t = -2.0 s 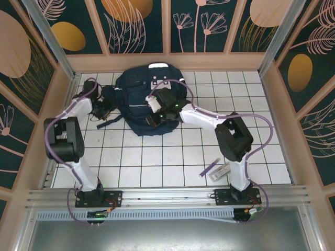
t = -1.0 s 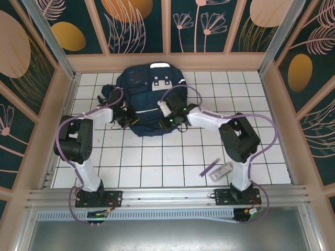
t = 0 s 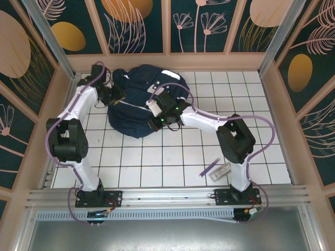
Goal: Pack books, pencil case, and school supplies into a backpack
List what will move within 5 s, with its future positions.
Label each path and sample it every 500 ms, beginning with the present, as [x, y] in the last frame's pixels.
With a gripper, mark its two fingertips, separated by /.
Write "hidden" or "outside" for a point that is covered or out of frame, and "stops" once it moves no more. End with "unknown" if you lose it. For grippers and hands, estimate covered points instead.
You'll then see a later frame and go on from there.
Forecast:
navy blue backpack: [146, 100] [147, 101] [146, 101] [146, 101] [146, 104] [146, 104] [146, 104] [148, 106] [151, 108] [153, 110] [155, 109]
left gripper: [115, 104]/[125, 97] [132, 129]/[141, 121] [133, 129]/[141, 123] [132, 131]/[138, 126] [132, 115]/[138, 106] [158, 119]/[163, 110] [160, 118]/[166, 113] [162, 116]/[167, 108] [165, 113]/[168, 103] [166, 111]/[170, 101] [167, 111]/[175, 106]
right gripper: [148, 123]/[154, 131] [153, 130]/[159, 139] [167, 116]/[172, 123] [172, 108]/[175, 116] [193, 95]/[194, 105] [200, 86]/[200, 98] [191, 96]/[192, 107] [183, 105]/[185, 114] [176, 114]/[178, 121] [167, 125]/[170, 131] [161, 135]/[163, 141]

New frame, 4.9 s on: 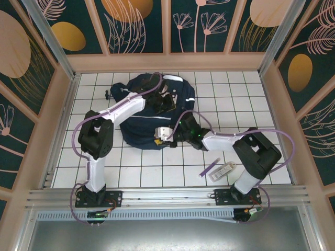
navy blue backpack: [154, 109] [157, 109] [159, 107] [160, 106] [157, 103] [155, 102] [154, 102] [155, 102] [157, 101] [163, 103] [166, 103]
left gripper: [166, 111]/[174, 107] [170, 107]/[177, 102] [173, 102]/[180, 98] [175, 97]/[182, 93] [168, 98]/[174, 93] [164, 106]/[170, 100] [160, 115]/[167, 109] [155, 123]/[161, 116] [150, 129]/[152, 120] [162, 127]/[166, 120] [169, 127]/[174, 118]
right gripper: [155, 140]/[159, 145] [183, 117]/[179, 128] [181, 111]/[181, 119] [179, 104]/[183, 111] [174, 103]/[180, 110] [170, 102]/[177, 109] [166, 101]/[174, 109] [171, 100]/[177, 107] [181, 98]/[186, 106] [184, 97]/[194, 111] [177, 107]/[182, 116]

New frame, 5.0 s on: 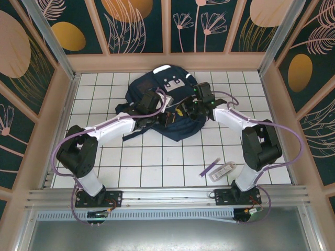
navy blue backpack: [166, 103] [169, 102] [172, 101] [172, 101] [173, 100] stops
clear plastic pencil case: [222, 172] [222, 172] [222, 172] [222, 172] [222, 172] [222, 172] [222, 172] [221, 170] [221, 161] [224, 148] [223, 140]
purple pen: [210, 167] [210, 167] [210, 167] [210, 167] [210, 167] [210, 167] [210, 167] [209, 167] [203, 162] [192, 152] [187, 148]
left gripper: [169, 127]/[174, 118] [154, 124]/[158, 116] [147, 117]/[150, 111] [171, 117]/[173, 111] [174, 116]/[176, 111] [176, 112]/[178, 107] [174, 102]/[176, 97] [173, 101]/[176, 94] [173, 102]/[176, 96] stops
right gripper: [177, 107]/[182, 116] [182, 108]/[188, 115] [186, 104]/[194, 114] [214, 99]/[224, 112] [216, 115]/[226, 131] [218, 130]/[229, 148] [223, 143]/[233, 161] [223, 152]/[232, 169] [225, 148]/[231, 161] [229, 136]/[234, 148] [224, 130]/[230, 142]

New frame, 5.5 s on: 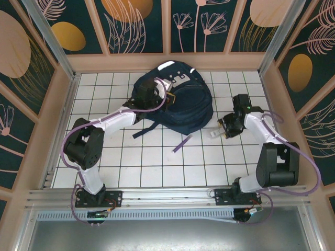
navy blue backpack: [173, 98] [173, 98] [173, 98] [173, 98] [170, 98] [167, 98] [165, 98] [163, 99] [162, 99] [162, 101] [163, 103]
clear plastic pencil case: [221, 131] [205, 115] [188, 99] [185, 99] [177, 95] [175, 93] [173, 95] [171, 97] [170, 98] [170, 99] [170, 100]
purple pen: [182, 143] [182, 143] [182, 143] [182, 143] [182, 143] [182, 143] [182, 143] [183, 145] [183, 146] [182, 137] [179, 121]
left gripper: [172, 102]/[175, 96] [172, 101]/[175, 95] [172, 100]/[175, 93] [172, 100]/[175, 93] [171, 99]/[174, 92] [171, 99]/[174, 92] [168, 100]/[171, 94] [164, 102]/[167, 96] [163, 103]/[165, 97] stops
right gripper: [219, 124]/[226, 135] [208, 108]/[214, 121] [196, 93]/[203, 106] [190, 98]/[194, 106] [181, 95]/[185, 102] [183, 96]/[186, 104] [187, 116]/[187, 124] [182, 139]/[184, 149] [181, 143]/[183, 151] [182, 133]/[184, 141] [183, 118]/[185, 126]

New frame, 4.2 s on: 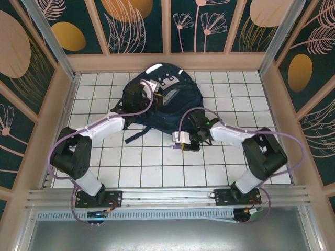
navy blue backpack: [162, 100] [162, 102] [163, 104] [164, 105] [164, 105] [164, 106] [163, 106] [158, 108] stops
purple pen: [183, 146] [181, 130] [178, 114] [176, 105] hidden hidden hidden hidden hidden hidden hidden
left gripper: [162, 103]/[164, 97] [163, 104]/[166, 98] [165, 105]/[167, 100] [164, 107]/[167, 100] [161, 108]/[165, 100] [158, 113]/[162, 104] [158, 119]/[163, 111] [159, 127]/[165, 120] [161, 128]/[165, 122] [166, 121]/[168, 116] [165, 121]/[168, 115]
right gripper: [181, 143]/[183, 150] [182, 127]/[184, 135] [183, 111]/[186, 120] [188, 99]/[190, 109] [199, 92]/[199, 103] [195, 95]/[194, 106] [185, 105]/[185, 114] [182, 99]/[181, 109] [185, 102]/[185, 111] [185, 113]/[185, 122] [184, 116]/[185, 125]

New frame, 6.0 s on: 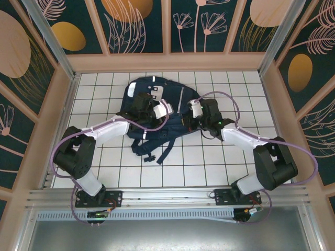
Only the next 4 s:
navy blue backpack: [161, 112] [155, 112] [146, 109] [142, 107] [141, 106] [142, 106] [144, 109] [144, 111] [145, 113]
left gripper: [162, 123]/[165, 118] [152, 125]/[155, 120] [143, 126]/[148, 120] [145, 126]/[150, 121] [155, 127]/[158, 122] [155, 125]/[158, 120] [154, 128]/[157, 124] [153, 130]/[157, 125] [153, 132]/[157, 127]
right gripper: [182, 118]/[185, 127] [187, 117]/[190, 127] [182, 123]/[186, 132] [177, 123]/[182, 131] [177, 116]/[180, 124] [175, 121]/[174, 128] [168, 123]/[170, 128] [165, 122]/[169, 127] [174, 116]/[177, 123]

